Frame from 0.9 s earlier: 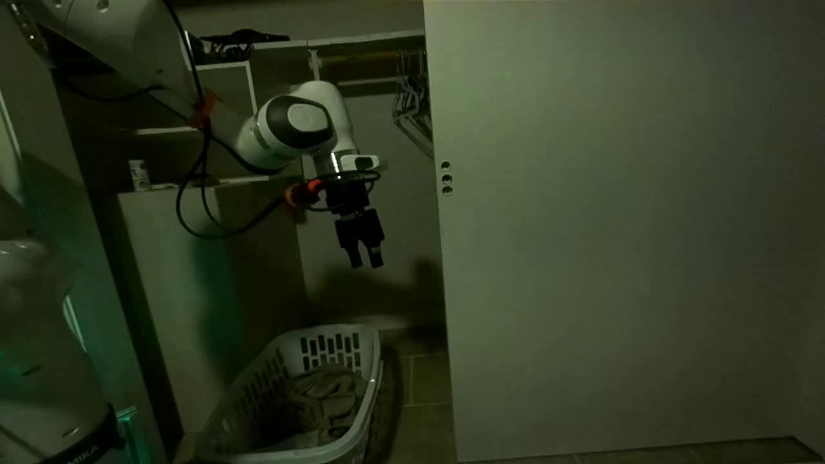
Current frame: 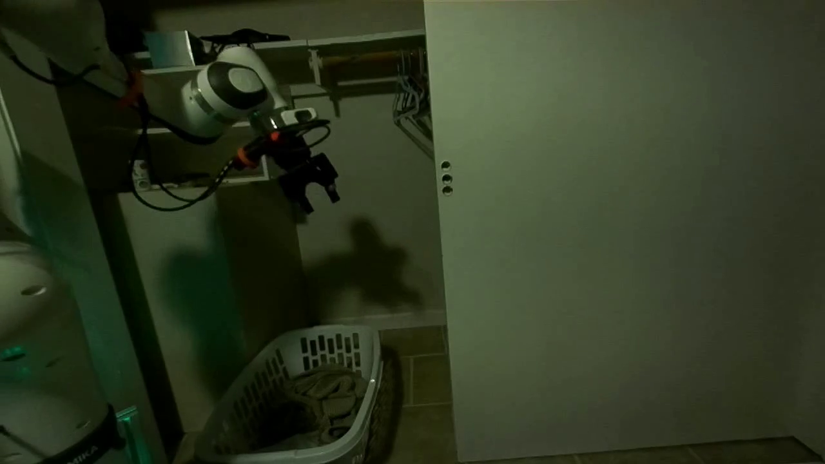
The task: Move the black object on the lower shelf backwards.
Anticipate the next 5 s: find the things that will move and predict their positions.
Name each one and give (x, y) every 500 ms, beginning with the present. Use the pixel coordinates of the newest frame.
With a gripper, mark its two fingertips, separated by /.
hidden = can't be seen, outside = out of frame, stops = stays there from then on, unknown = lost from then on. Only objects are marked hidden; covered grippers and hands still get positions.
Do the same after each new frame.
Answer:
gripper: (336, 201)/(313, 212) (286, 165)/(258, 176) (273, 164)/(242, 174) (259, 164)/(228, 174) (223, 164)/(188, 169) (213, 176)/(178, 175) (203, 170)/(168, 167) (205, 172)/(171, 171) (218, 177)/(187, 179) (213, 181)/(198, 182) (216, 169)/(207, 170)

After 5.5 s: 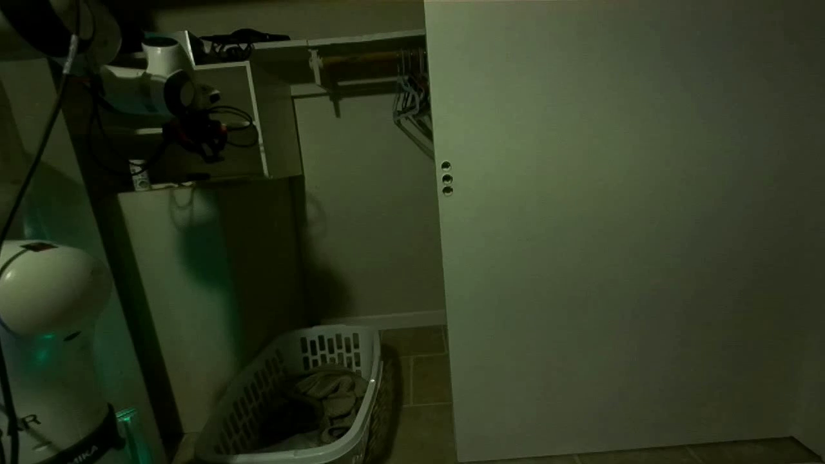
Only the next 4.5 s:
small black object: (213, 157) (213, 157) (220, 156) (230, 160) (239, 164) (245, 167) stops
gripper: (217, 159)/(208, 160) (217, 159)/(208, 160) (226, 153)/(217, 154) (233, 159)/(225, 160) (243, 166)/(235, 166) (249, 168)/(241, 168) (251, 170)/(243, 170) (251, 171)/(241, 171) (255, 166)/(231, 167) (245, 155)/(217, 156)

